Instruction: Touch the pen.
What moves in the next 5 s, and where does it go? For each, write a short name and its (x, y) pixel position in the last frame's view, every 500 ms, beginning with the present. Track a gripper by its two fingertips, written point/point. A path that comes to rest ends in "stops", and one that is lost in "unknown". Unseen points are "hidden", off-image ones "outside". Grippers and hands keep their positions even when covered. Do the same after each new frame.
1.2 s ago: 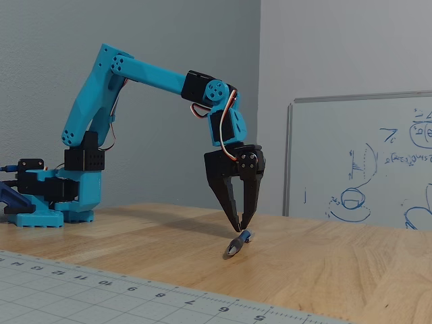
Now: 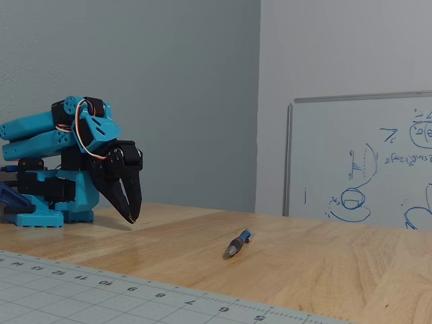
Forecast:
gripper: (135, 222)/(135, 222) (135, 222)/(135, 222) (147, 203)/(147, 202) (210, 207)/(210, 207) (239, 221)/(239, 221) (233, 239)/(233, 239) (240, 235)/(240, 235) (238, 239)/(238, 239) stops

